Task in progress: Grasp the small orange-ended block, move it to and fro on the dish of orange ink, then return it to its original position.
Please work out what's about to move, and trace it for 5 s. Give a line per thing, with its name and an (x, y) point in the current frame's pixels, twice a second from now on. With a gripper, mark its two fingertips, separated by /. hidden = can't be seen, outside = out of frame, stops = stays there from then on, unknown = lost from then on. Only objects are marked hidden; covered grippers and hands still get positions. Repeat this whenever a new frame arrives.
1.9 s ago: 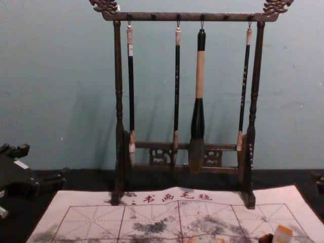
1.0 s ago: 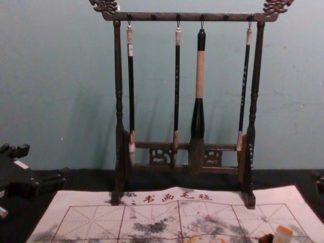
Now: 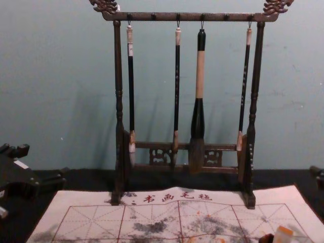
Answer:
right gripper: (312, 172)/(319, 183) (311, 161)/(314, 177) (315, 167)/(289, 201) (303, 204)/(281, 236) (296, 220)/(277, 242) (294, 224)/(276, 242) (293, 221)/(275, 242) (291, 223)/(276, 242) (288, 225)/(277, 242) (286, 229)/(278, 241) (285, 232)/(278, 240)

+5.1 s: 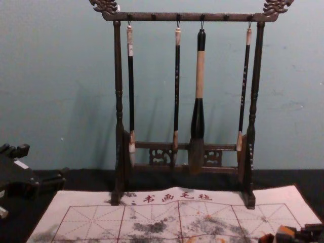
small orange-ended block: (282, 239) (282, 239) (282, 237) (283, 221) (262, 196) (220, 227) hidden hidden hidden hidden hidden
right gripper: (285, 232)/(279, 240) (285, 232)/(279, 240) (285, 227)/(279, 235) (291, 204)/(285, 211) (268, 181)/(263, 188) (225, 211)/(218, 221) (218, 224)/(212, 230) (211, 238)/(206, 239) (202, 242)/(197, 242) (189, 242)/(184, 242) (193, 241)/(188, 242)

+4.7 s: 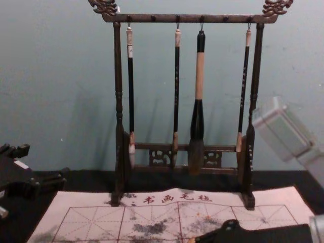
right gripper: (184, 242)/(179, 242) (199, 240)/(194, 242) (214, 236)/(208, 242) (226, 237)/(220, 242) (230, 242)/(224, 242) (221, 242)/(215, 242) (215, 242)/(209, 242) (220, 242)/(214, 242) (228, 242)/(222, 242) (227, 242)/(221, 242) (219, 242)/(213, 242)

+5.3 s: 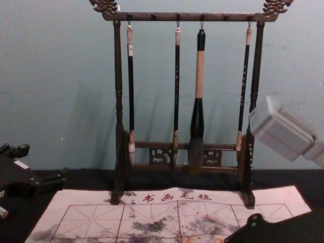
small orange-ended block: hidden hidden hidden hidden (217, 242) (248, 220) (284, 210) (295, 215) (289, 224) (285, 231) (285, 234)
right gripper: (214, 242)/(208, 242) (223, 242)/(217, 242) (230, 242)/(224, 242) (226, 241)/(219, 242) (221, 239)/(215, 242) (258, 212)/(252, 221) (296, 200)/(290, 209) (307, 204)/(302, 213) (300, 212)/(295, 221) (296, 219)/(290, 229) (293, 226)/(287, 236)

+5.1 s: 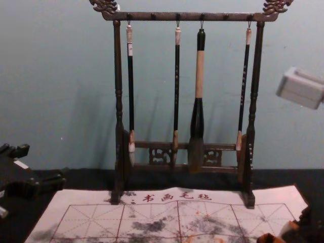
right gripper: (292, 228)/(287, 238) (292, 229)/(286, 239) (292, 229)/(286, 239) (291, 227)/(286, 241) (291, 224)/(284, 242) (290, 215)/(283, 242) (288, 177)/(289, 193) outside outside outside outside

